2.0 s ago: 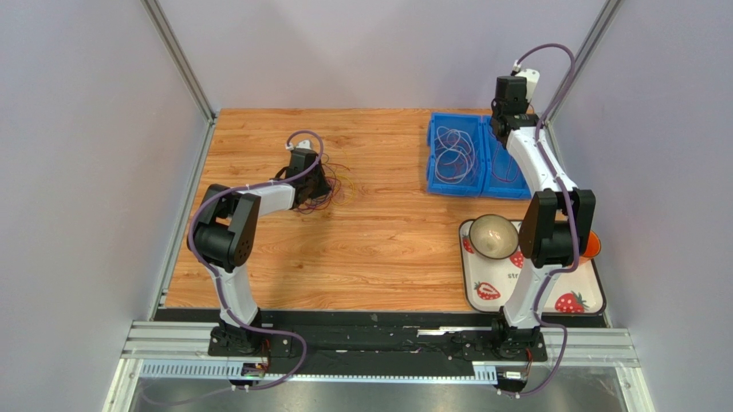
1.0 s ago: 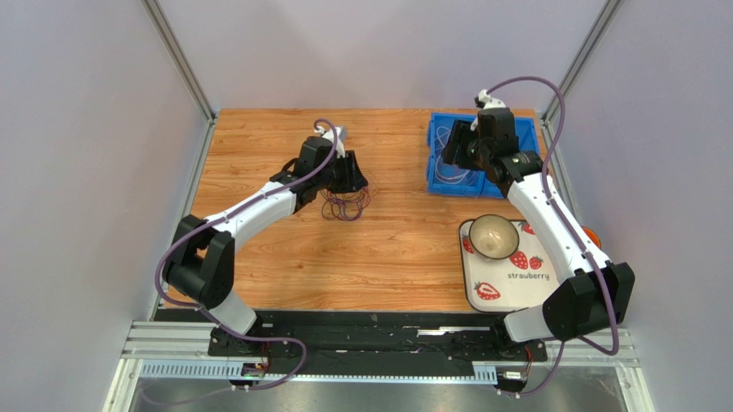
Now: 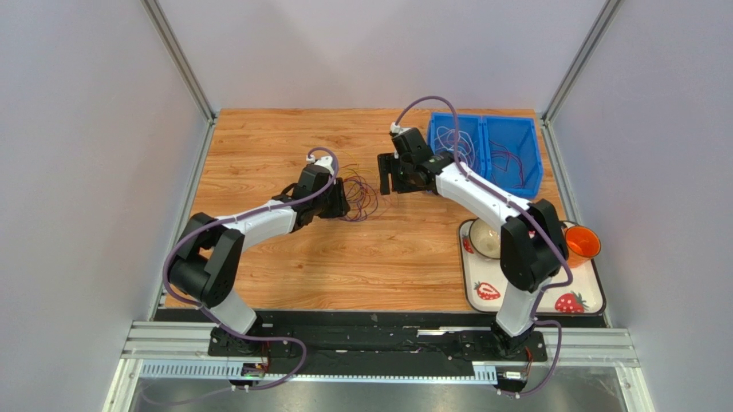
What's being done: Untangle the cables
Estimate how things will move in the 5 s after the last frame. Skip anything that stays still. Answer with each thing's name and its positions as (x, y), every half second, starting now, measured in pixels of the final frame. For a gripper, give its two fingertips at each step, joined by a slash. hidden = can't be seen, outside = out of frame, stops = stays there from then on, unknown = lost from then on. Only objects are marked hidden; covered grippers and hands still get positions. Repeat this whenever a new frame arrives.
red cable: (359, 196) (359, 196) (359, 196) (359, 196) (360, 195) (383, 157) (408, 123) (447, 106) (489, 121) (502, 144) (507, 160)
robot's right gripper: (383, 191)/(406, 188) (382, 197)/(404, 192) (380, 202)/(394, 198) (384, 202)/(390, 200) (390, 200)/(390, 200) (401, 153)/(401, 153) (428, 106)/(428, 106) (474, 87)/(474, 87) (523, 99)/(523, 99) (536, 114)/(536, 114) (524, 122)/(555, 136)

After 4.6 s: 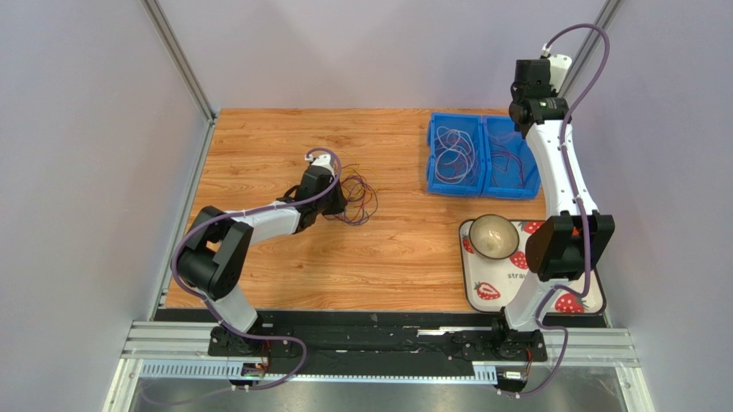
red cable: (504, 149) (507, 163) (507, 164) (507, 164) hidden hidden hidden (507, 164) stops
dark blue cable: (354, 199) (354, 199) (354, 199) (354, 199) (353, 192) (361, 136) (387, 150) (369, 222) (363, 244) (358, 238) (349, 235)
dark blue cable: (356, 204) (356, 204) (356, 204) (356, 204) (354, 199) (348, 174) (368, 213) stops
dark purple cable: (352, 195) (352, 195) (352, 195) (352, 195) (351, 193) (345, 180) stops
robot's left gripper: (341, 202)/(346, 202) (341, 202)/(345, 202) (339, 203)/(347, 203) (339, 212)/(343, 211) (340, 200)/(340, 200) (354, 105)/(354, 105) (373, 143)/(373, 143) (378, 211)/(378, 211) (356, 254)/(356, 254) (342, 254)/(349, 254) (325, 257)/(330, 257)
robot's right gripper: (537, 117)/(538, 117) (522, 122)/(554, 137) (498, 126)/(530, 141) (482, 144)/(516, 158) (480, 159)/(514, 173) (442, 171)/(475, 179) (431, 189)/(460, 192) (425, 215)/(451, 219) (395, 240)/(423, 239) (368, 246)/(395, 242) (342, 237)/(368, 233)

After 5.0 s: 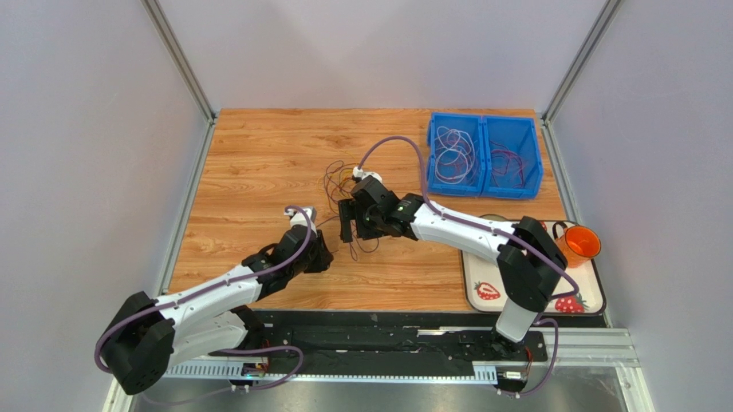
dark blue cable: (349, 235) (346, 236) (346, 236) (348, 233) (357, 218) (398, 162) (465, 146) (495, 139) (506, 149) (505, 158) hidden
robot's left gripper: (326, 257)/(331, 256) (322, 257)/(326, 257) (323, 258)/(326, 258) (323, 258)/(326, 258) (323, 258)/(325, 258) (323, 258)/(326, 257) (324, 257)/(326, 257) (325, 256)/(327, 255) (325, 255)/(327, 255) (325, 255)/(327, 255) (328, 228)/(338, 228)
robot's right gripper: (343, 237)/(369, 233) (338, 239)/(360, 234) (345, 239)/(360, 235) (353, 237)/(353, 237) (360, 210)/(360, 210) (408, 160)/(408, 160) (473, 131)/(473, 131) (519, 113)/(519, 113) (512, 112)/(532, 123) (498, 123)/(523, 137) (431, 179)/(458, 185)

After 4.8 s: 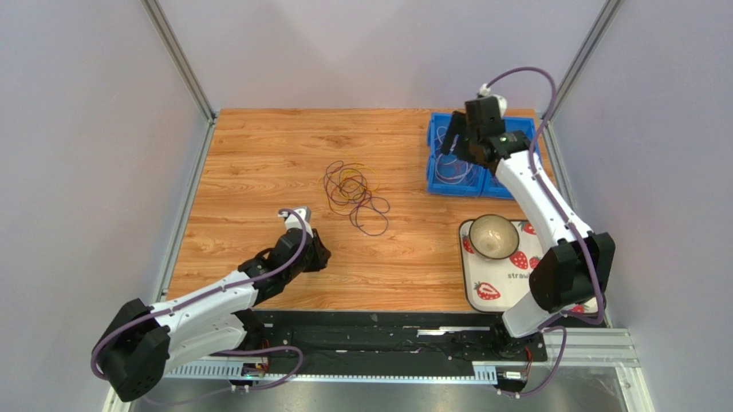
dark blue cable: (368, 213) (368, 213) (368, 213) (368, 213) (368, 213) (368, 213) (385, 157) (378, 219) (379, 237) (368, 251) (366, 252)
robot's left gripper: (325, 252)/(329, 252) (341, 199)/(352, 199) (360, 194)/(373, 195) (370, 198)/(380, 200) (368, 203)/(376, 204) (375, 199)/(375, 199) (383, 140)/(383, 140) (390, 187)/(390, 187) (386, 220)/(386, 220) (376, 248)/(376, 248) (378, 246)/(378, 246)
robot's right gripper: (449, 148)/(476, 157) (425, 201)/(452, 205) (437, 212)/(467, 217) (443, 216)/(473, 219) (443, 216)/(473, 220) (443, 219)/(473, 222) (445, 219)/(475, 222) (446, 216)/(476, 221) (425, 235)/(451, 240) (401, 240)/(424, 245) (392, 256)/(405, 258)

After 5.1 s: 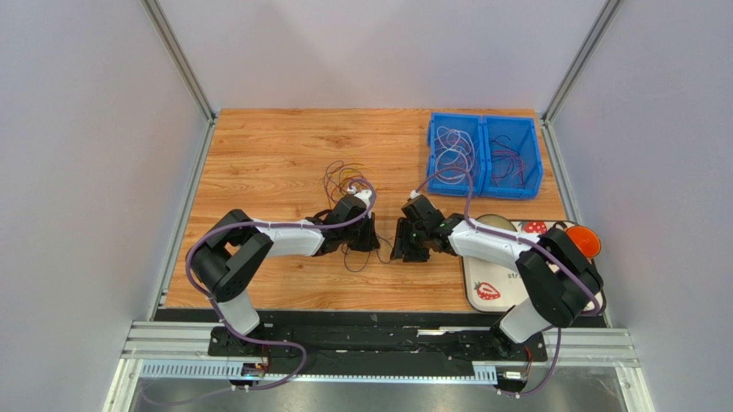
dark blue cable: (366, 252) (367, 252) (375, 239) (403, 192) (487, 101) (501, 98) (515, 101) (512, 126) (512, 128) (518, 113) (508, 145)
robot's right gripper: (391, 258)/(402, 260) (391, 254)/(392, 254) (397, 231)/(397, 231) (440, 149)/(440, 149) (514, 92)/(514, 92) (542, 82)/(542, 82) (544, 87)/(544, 87) (537, 122)/(537, 122) (541, 114)/(541, 114) (552, 99)/(552, 99) (528, 124)/(534, 129)

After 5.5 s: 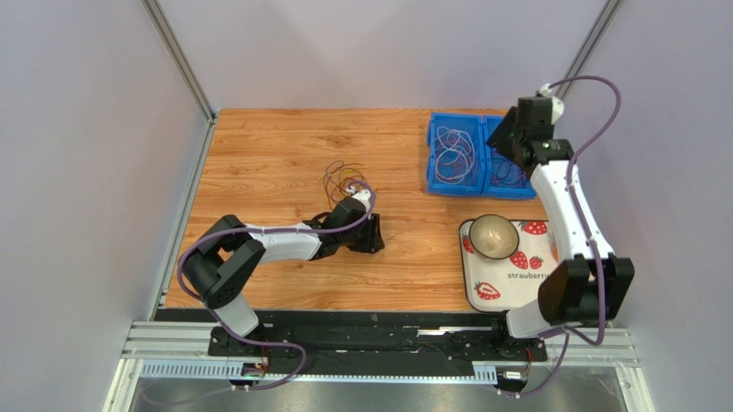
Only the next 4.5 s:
dark purple cable: (345, 184) hidden (345, 184) (345, 184) (345, 184) (346, 170) (364, 150) (390, 191) (415, 256) (425, 272)
yellow cable: (348, 189) hidden (348, 189) (348, 189) (348, 189) (348, 189) (357, 192) (369, 205) (371, 214) (371, 214)
red cable: (348, 195) hidden (348, 195) (348, 195) (348, 195) (348, 195) (355, 196) (364, 204) stops
robot's left gripper: (372, 243)/(383, 245) (349, 197)/(369, 200) (322, 177)/(342, 177) (321, 171)/(336, 170) (327, 174)/(332, 173) (333, 164)/(333, 164) (358, 110)/(358, 110) (372, 126)/(372, 126) (391, 231)/(391, 231) (406, 247)/(406, 247)
robot's right gripper: (494, 141)/(509, 151) (466, 188)/(483, 196) (459, 203)/(475, 209) (456, 214)/(472, 219) (455, 216)/(471, 221) (454, 215)/(470, 221) (455, 203)/(470, 208) (464, 197)/(480, 202) (445, 214)/(460, 218) (420, 230)/(433, 236)

